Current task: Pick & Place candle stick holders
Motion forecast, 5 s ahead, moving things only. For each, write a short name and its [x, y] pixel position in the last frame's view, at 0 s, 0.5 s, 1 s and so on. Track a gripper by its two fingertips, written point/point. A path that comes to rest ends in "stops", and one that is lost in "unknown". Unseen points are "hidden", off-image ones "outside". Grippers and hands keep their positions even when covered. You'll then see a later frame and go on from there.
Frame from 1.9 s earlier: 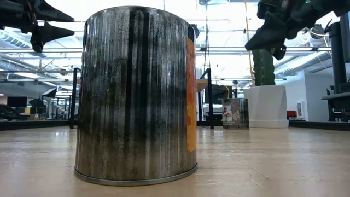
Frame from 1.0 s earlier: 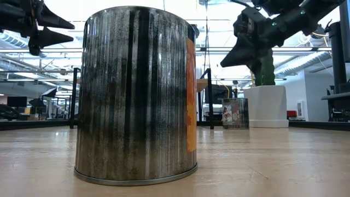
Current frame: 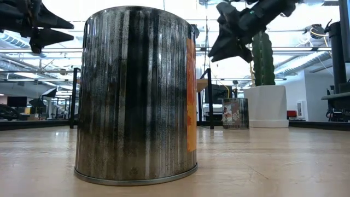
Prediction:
ribbed metal cup with picture label: [236, 113] [236, 113] [236, 113] [236, 113] [236, 113] [235, 113] [231, 111] [236, 94] [234, 67] [218, 28] [205, 29]
robot's left gripper: [75, 37]/[74, 27] [75, 34]/[72, 24] [74, 34]/[71, 23] [74, 34]/[71, 23] [74, 33]/[71, 23] [74, 33]/[71, 23] [74, 33]/[71, 23] [74, 33]/[70, 22] [74, 32]/[69, 21] [73, 32]/[68, 21] [73, 35]/[68, 24]
robot's right gripper: [208, 59]/[211, 63] [226, 77]/[231, 78] [234, 83]/[239, 85] [241, 87]/[247, 88] [242, 100]/[248, 101] [242, 108]/[248, 109] [243, 110]/[243, 110] [254, 100]/[254, 100] [254, 73]/[254, 73] [231, 31]/[231, 31] [209, 26]/[209, 26]

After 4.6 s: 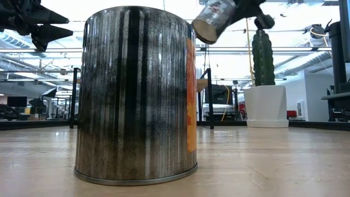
ribbed metal cup with picture label: [214, 20] [203, 31] [191, 42] [188, 50] [187, 63] [187, 69] [187, 71] hidden hidden hidden hidden
robot's right gripper: [226, 28]/[226, 28] [206, 27]/[206, 27] [202, 42]/[202, 42] [196, 53]/[196, 53] [198, 62]/[198, 62] [198, 67]/[198, 67] [199, 67]/[199, 67] [196, 65]/[198, 65] [192, 57]/[194, 58] [194, 28]/[195, 30] [214, 2]/[214, 3]

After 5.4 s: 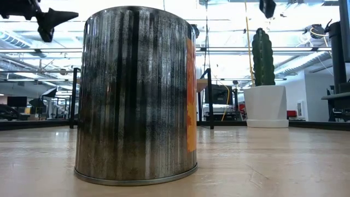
ribbed metal cup with orange label: [137, 96] [137, 96] [137, 96] [137, 96] [137, 96] [137, 96] [137, 96] [137, 96] [142, 91] [154, 79] [168, 49]
robot's left gripper: [79, 14]/outside [101, 8]/outside outside [109, 1]/outside [90, 30]/outside [91, 45]/[115, 10] [105, 49]/[128, 17] [104, 90]/[130, 66] [113, 88]/[131, 71] [118, 85]/[121, 82] [113, 88]/[113, 88]
robot's right gripper: outside [258, 4]/[258, 4] [270, 3]/[270, 3] outside stops

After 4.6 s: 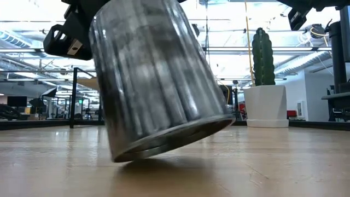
ribbed metal cup with orange label: [156, 77] [170, 42] [184, 8] [188, 1] [175, 6] [178, 26] [175, 40] [172, 50] [172, 55] [173, 54] [166, 59]
robot's left gripper: [118, 86]/[118, 86] [112, 88]/[112, 88] [145, 7]/[145, 7] outside [154, 0]/[154, 0] [170, 25]/[170, 25] [163, 29]/[163, 29] [161, 47]/[161, 47] [162, 48]/[162, 48] [166, 46]/[166, 46] [160, 50]/[160, 50]

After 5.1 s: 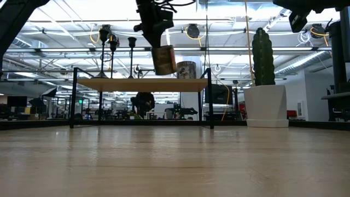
ribbed metal cup with orange label: [164, 60] [164, 63] [163, 66] [162, 69] [162, 69] [161, 69] stops
robot's left gripper: [159, 50]/[159, 50] [158, 58]/[158, 58] [159, 60]/[159, 60] [158, 61]/[158, 61] [159, 60]/[159, 60] [160, 51]/[162, 51] [163, 42]/[163, 42] [160, 61]/[160, 61] [161, 67]/[161, 67] [163, 70]/[163, 70] [165, 69]/[166, 69]

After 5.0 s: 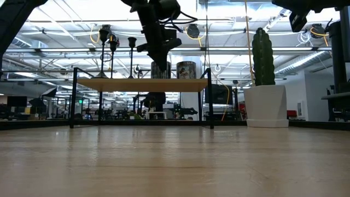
robot's left gripper: [165, 69]/[166, 69] [170, 46]/[171, 46] [174, 19]/[174, 18] [182, 34]/[182, 33] [142, 36]/[143, 35] [103, 34]/[103, 33] [82, 39]/[82, 37] [73, 53]/[73, 52] [70, 54]/[70, 52] stops
robot's right gripper: [274, 3]/[274, 3] [274, 3]/[274, 3] outside [281, 6]/[281, 6] [283, 22]/[283, 22] [322, 38]/[322, 38] outside outside outside outside outside

